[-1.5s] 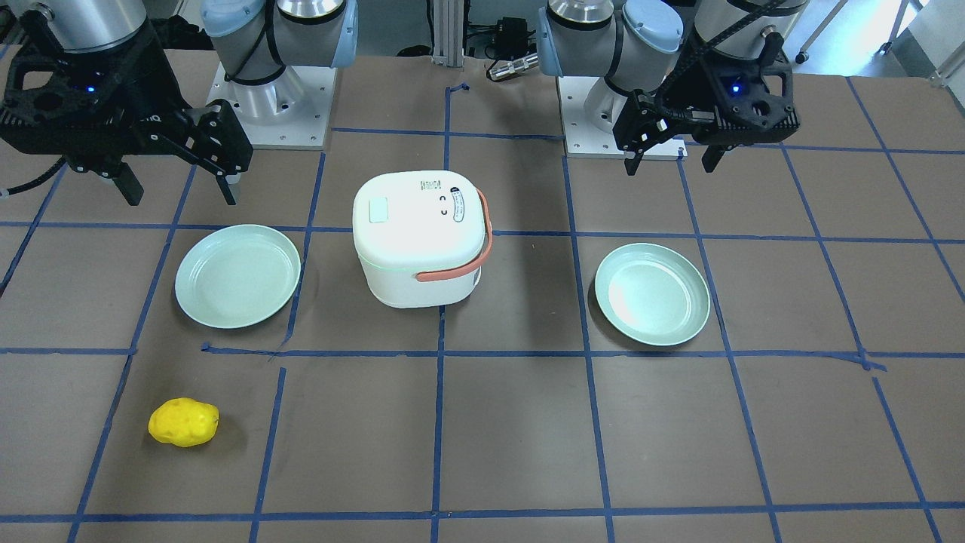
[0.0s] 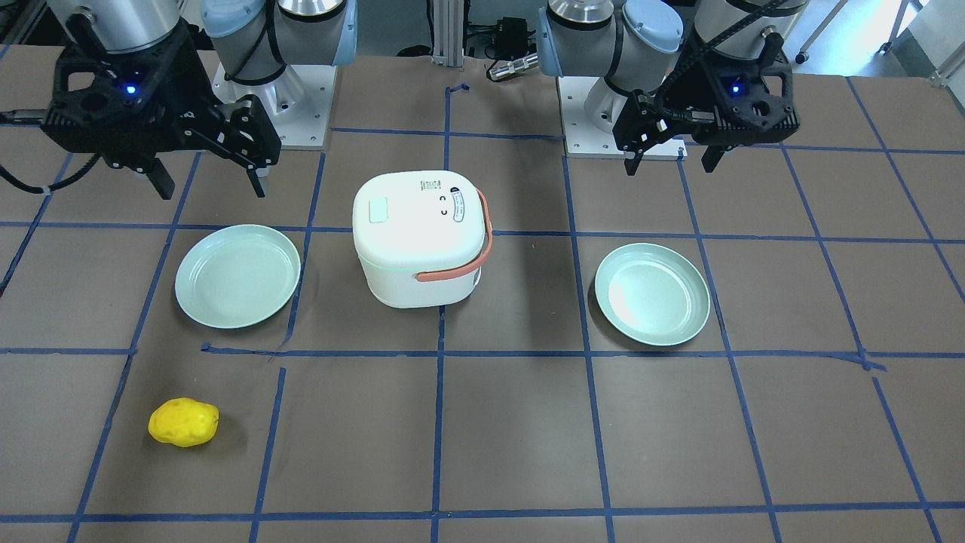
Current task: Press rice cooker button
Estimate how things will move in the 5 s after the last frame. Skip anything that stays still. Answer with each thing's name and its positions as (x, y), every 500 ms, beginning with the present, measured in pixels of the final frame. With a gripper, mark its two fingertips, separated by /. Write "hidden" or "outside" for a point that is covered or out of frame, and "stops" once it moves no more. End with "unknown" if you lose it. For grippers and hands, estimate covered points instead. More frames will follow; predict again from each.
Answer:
white rice cooker lid: (419, 219) (419, 219) (419, 219) (419, 219) (419, 219) (419, 219) (419, 218) (419, 216) (429, 203) (449, 178) (465, 173)
robot's right gripper: (261, 193)/(175, 193) (349, 199)/(283, 197) (372, 205)/(348, 205) (377, 203)/(377, 203) (379, 205)/(379, 205) (380, 205)/(380, 205) (380, 206)/(380, 206) (380, 208)/(380, 208) (393, 204)/(358, 205) (344, 197)/(268, 192) (246, 197)/(160, 190)

